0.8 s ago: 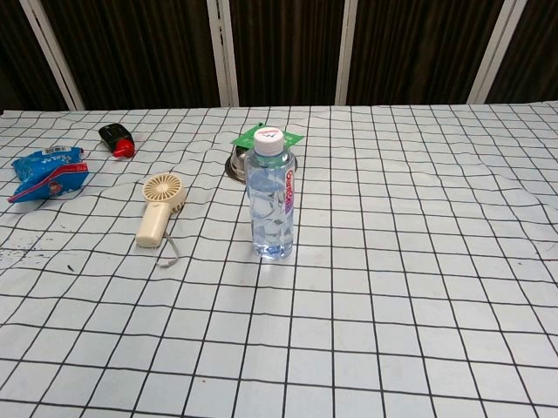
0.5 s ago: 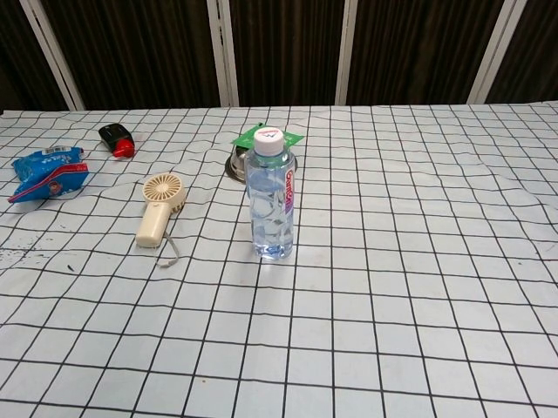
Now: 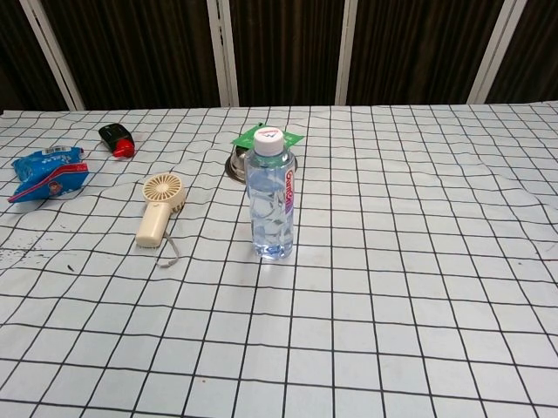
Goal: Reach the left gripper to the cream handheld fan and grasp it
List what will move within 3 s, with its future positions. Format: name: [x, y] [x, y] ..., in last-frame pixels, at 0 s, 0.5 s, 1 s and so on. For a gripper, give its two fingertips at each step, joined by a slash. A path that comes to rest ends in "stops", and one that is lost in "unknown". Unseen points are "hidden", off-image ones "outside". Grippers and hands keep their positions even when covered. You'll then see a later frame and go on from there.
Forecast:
robot gripper with orange fingertips: outside outside [140, 189]/[106, 243] [155, 195]/[123, 248] [156, 200]/[124, 254] [157, 203]/[124, 261] [159, 179]/[129, 239]

